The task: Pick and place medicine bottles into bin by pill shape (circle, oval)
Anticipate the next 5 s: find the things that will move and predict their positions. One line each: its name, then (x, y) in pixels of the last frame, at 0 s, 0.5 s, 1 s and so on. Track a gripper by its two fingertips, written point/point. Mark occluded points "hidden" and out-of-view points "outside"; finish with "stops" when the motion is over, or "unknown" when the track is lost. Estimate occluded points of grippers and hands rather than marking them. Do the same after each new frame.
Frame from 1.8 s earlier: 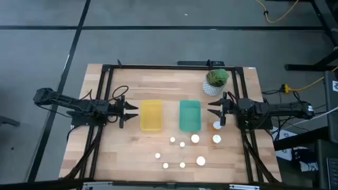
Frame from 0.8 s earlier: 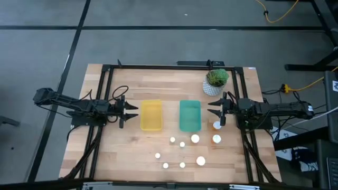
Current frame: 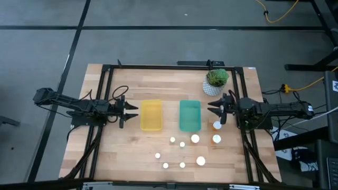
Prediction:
robot's left gripper: (138, 109)/(138, 115) (138, 109)/(138, 115) (138, 109)/(138, 115) (138, 101)/(139, 106) (135, 95)/(136, 100) (143, 104)/(143, 109) (151, 105)/(151, 111) (149, 94)/(152, 99) (149, 78)/(153, 83) (158, 84)/(161, 90) (161, 95)/(163, 102)
robot's right gripper: (207, 108)/(208, 104) (208, 106)/(208, 101) (209, 101)/(210, 97) (209, 101)/(210, 96) (210, 96)/(211, 93) (210, 97)/(211, 93) (210, 97)/(211, 93) (209, 97)/(211, 93) (212, 91)/(215, 86) (214, 97)/(215, 92) (214, 103)/(214, 98)

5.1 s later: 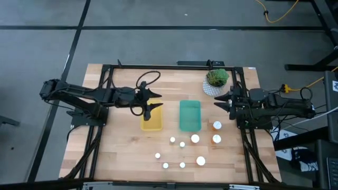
robot's left gripper: (162, 97)/(163, 103) (172, 96)/(173, 102) (176, 96)/(177, 103) (175, 102)/(176, 109) (174, 100)/(176, 106) (172, 114)/(174, 121) (171, 116)/(172, 124) stops
robot's right gripper: (214, 104)/(214, 99) (213, 106)/(214, 101) (213, 105)/(214, 101) (215, 104)/(217, 99) (223, 105)/(226, 101) (223, 114)/(226, 111) (221, 130)/(222, 126) (223, 147)/(222, 143) (215, 142)/(216, 137) (211, 134)/(213, 128) (209, 135)/(211, 129)

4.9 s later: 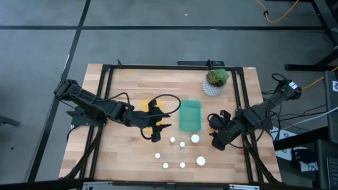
robot's left gripper: (170, 117)/(171, 124) (170, 117)/(171, 124) (170, 116)/(171, 124) (170, 117)/(171, 124) (170, 118)/(171, 125) (155, 140)/(153, 147) (153, 147)/(151, 154) (158, 152)/(156, 159) (159, 152)/(158, 159) stops
robot's right gripper: (209, 135)/(211, 129) (210, 135)/(211, 129) (210, 136)/(212, 129) (213, 139)/(216, 129) (223, 143)/(225, 133) stops

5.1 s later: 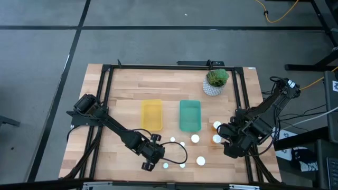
robot's left gripper: (160, 153)/(159, 157) (160, 142)/(159, 146) (156, 111)/(156, 115) (156, 107)/(156, 111) (153, 103)/(154, 107) (152, 103)/(153, 106) (152, 103)/(153, 107) (154, 101)/(156, 106) (165, 116)/(165, 122) (172, 131)/(171, 138) (168, 134)/(167, 140)

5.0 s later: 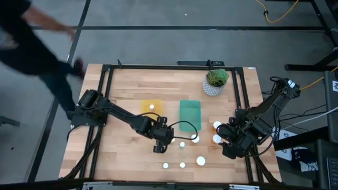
robot's left gripper: (168, 134)/(167, 140) (170, 138)/(169, 144) (175, 138)/(174, 144) (175, 137)/(175, 143) (176, 137)/(175, 142) (172, 138)/(172, 141) (159, 118)/(159, 122) (151, 113)/(151, 117) (148, 111)/(148, 114) stops

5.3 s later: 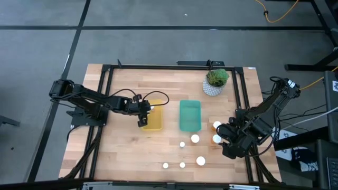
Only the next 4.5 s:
robot's left gripper: (149, 110)/(149, 113) (148, 110)/(149, 114) (150, 108)/(151, 114) (164, 114)/(164, 120) (174, 131)/(174, 138) (178, 140)/(177, 147) (182, 142)/(181, 148) (185, 142)/(183, 148) stops

